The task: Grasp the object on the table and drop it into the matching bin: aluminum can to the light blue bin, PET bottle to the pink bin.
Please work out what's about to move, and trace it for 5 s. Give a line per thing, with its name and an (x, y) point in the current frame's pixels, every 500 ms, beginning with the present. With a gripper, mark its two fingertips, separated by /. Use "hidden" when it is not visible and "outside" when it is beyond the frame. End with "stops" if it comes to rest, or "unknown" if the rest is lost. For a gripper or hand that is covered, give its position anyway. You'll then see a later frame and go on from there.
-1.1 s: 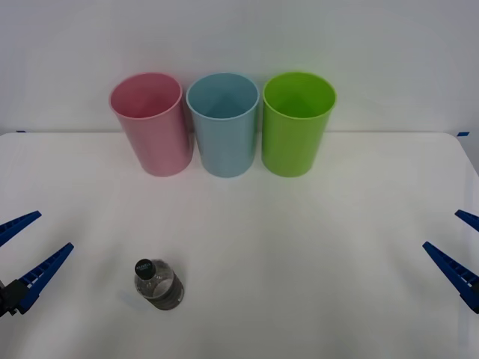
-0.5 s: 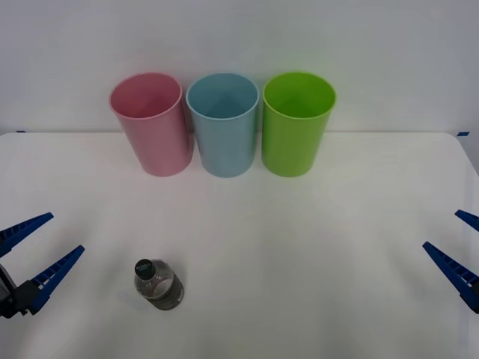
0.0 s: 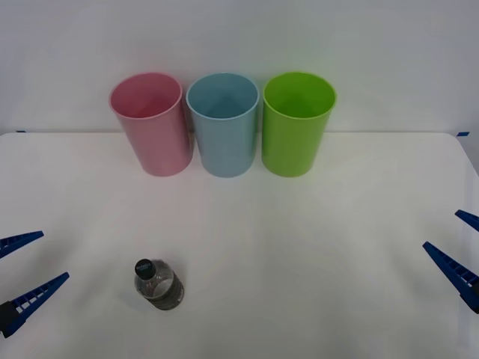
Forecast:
PET bottle with black cap: (159, 284) (159, 284) (159, 284) (159, 284) (159, 284) (159, 284) (158, 283) (157, 282) (144, 278) (103, 263) (65, 225)
robot's left gripper: (65, 275)/(42, 237) (76, 313)/(60, 267) (97, 333)/(82, 284) (122, 324)/(104, 278) (143, 318)/(125, 272) (164, 308)/(144, 264) (174, 306)/(154, 262) (171, 292)/(160, 270) (158, 280)/(155, 274) (109, 266)/(105, 260) (78, 224)/(74, 219)

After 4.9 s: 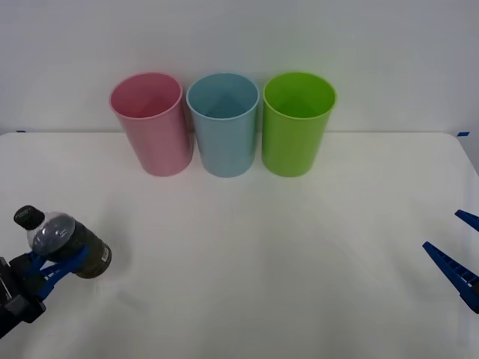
PET bottle with black cap: (67, 244) (59, 174) (51, 104) (74, 85) (98, 66) (121, 50) (137, 84) (152, 117) (162, 138) stops
robot's left gripper: (80, 241)/(75, 236) (69, 167)/(65, 164) (64, 102)/(58, 100) (87, 66)/(80, 64) (122, 52)/(116, 50) (129, 48)/(121, 46) (147, 51)/(105, 42) (141, 65)/(101, 57) (104, 97)/(67, 88) (61, 151)/(26, 135) (33, 224)/(1, 195)

